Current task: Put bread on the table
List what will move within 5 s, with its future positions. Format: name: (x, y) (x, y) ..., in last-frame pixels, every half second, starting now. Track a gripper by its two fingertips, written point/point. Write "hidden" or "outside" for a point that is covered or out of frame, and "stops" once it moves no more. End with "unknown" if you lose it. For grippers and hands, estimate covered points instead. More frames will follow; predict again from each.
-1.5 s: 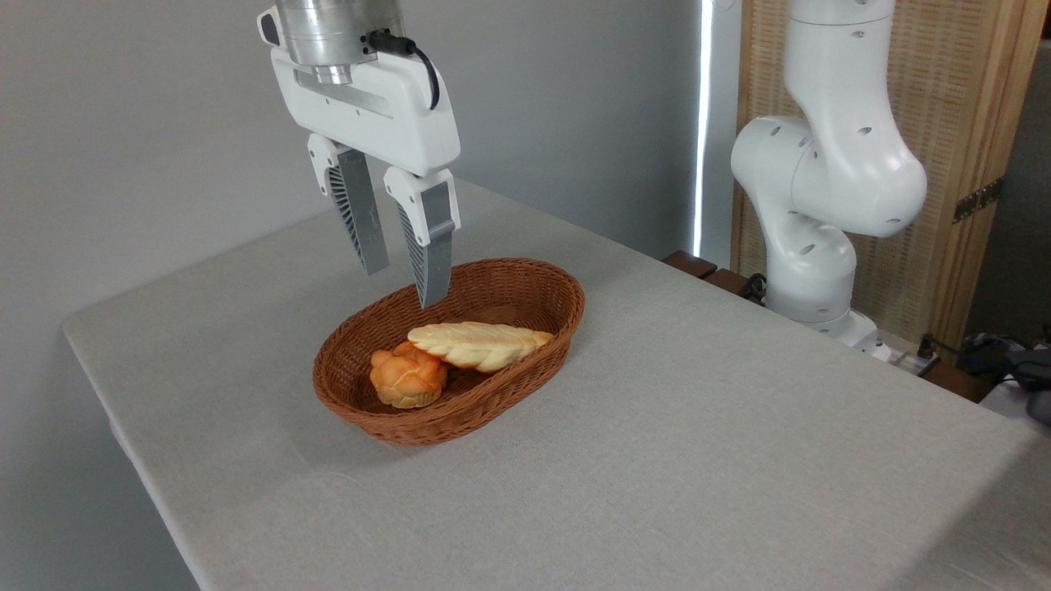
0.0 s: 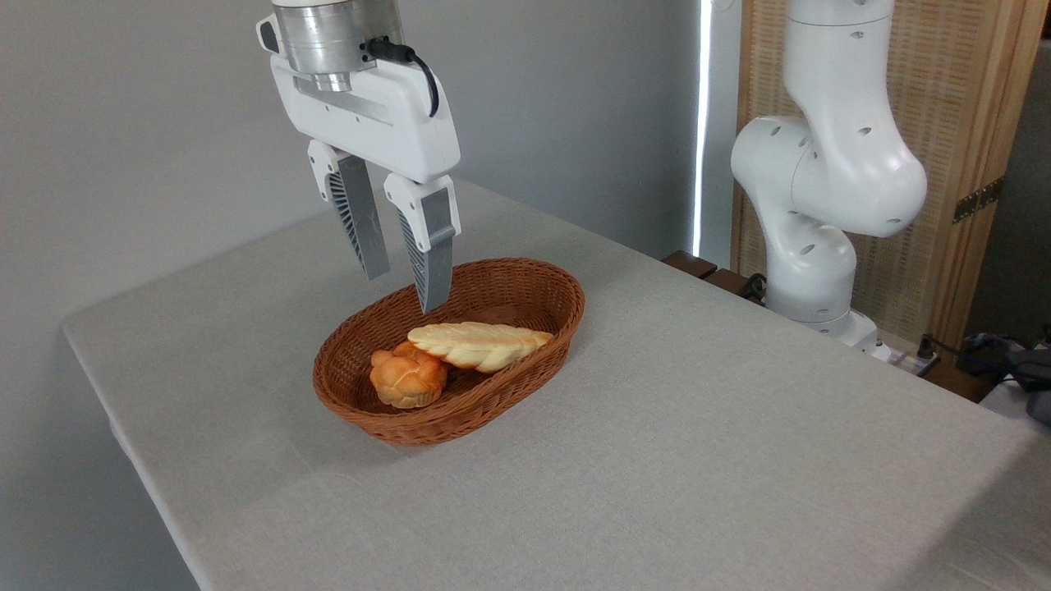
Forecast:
robot gripper: (378, 277)/(434, 310) (379, 279)/(435, 312) (394, 291)/(443, 322) (423, 300)/(465, 334) (442, 309)/(480, 344) (450, 313)/(484, 347) (456, 318)/(487, 353) (462, 323)/(491, 359) (466, 327)/(492, 360) stops

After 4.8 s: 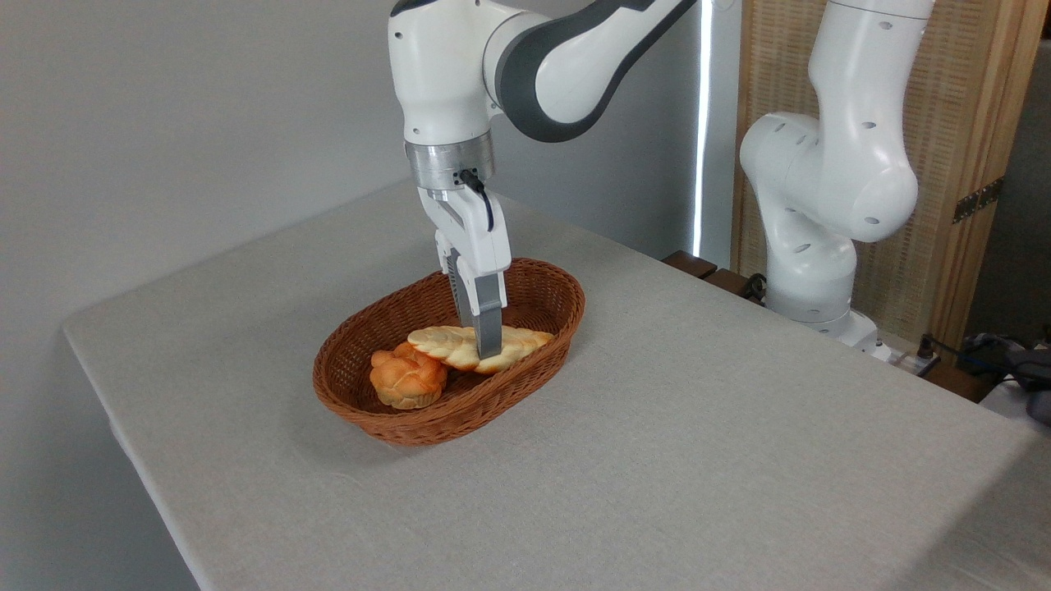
pale braided bread loaf: (479, 348) (479, 348) (479, 348) (484, 331) (490, 341) (489, 370) (484, 380) (481, 409) (481, 484) (482, 499) (483, 499)
robot gripper: (470, 332)/(489, 356) (470, 332)/(489, 356) (470, 332)/(488, 355) (474, 312)/(495, 334) (479, 321)/(507, 343) (476, 348)/(510, 373) (467, 356)/(509, 387) (460, 354)/(510, 392) (456, 352)/(512, 394) (432, 331)/(490, 371) (403, 306)/(461, 342)

